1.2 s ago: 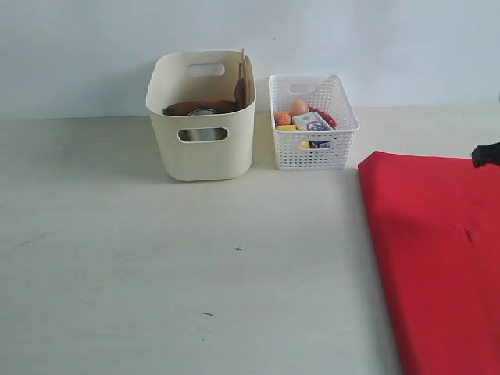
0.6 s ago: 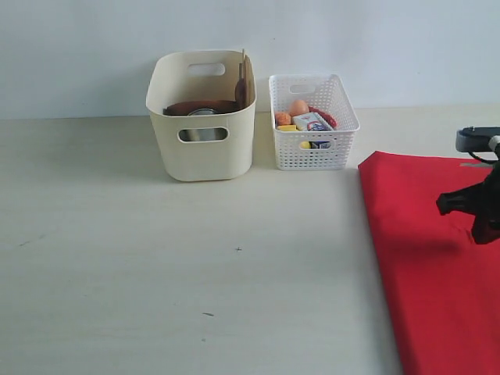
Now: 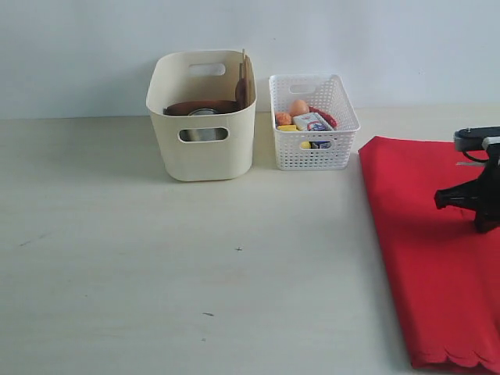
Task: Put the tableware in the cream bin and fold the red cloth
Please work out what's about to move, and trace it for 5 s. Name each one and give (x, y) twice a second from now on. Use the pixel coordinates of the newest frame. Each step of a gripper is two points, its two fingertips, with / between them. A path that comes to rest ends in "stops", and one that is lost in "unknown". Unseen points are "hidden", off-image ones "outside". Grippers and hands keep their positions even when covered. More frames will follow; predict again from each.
red cloth: (440, 245) (435, 199) (433, 178) (433, 172) stops
robot's right gripper: (482, 231)/(482, 231) (459, 185)/(459, 184) (437, 149)/(438, 149) (450, 120)/(451, 120) (485, 54)/(486, 54) outside outside outside outside outside outside

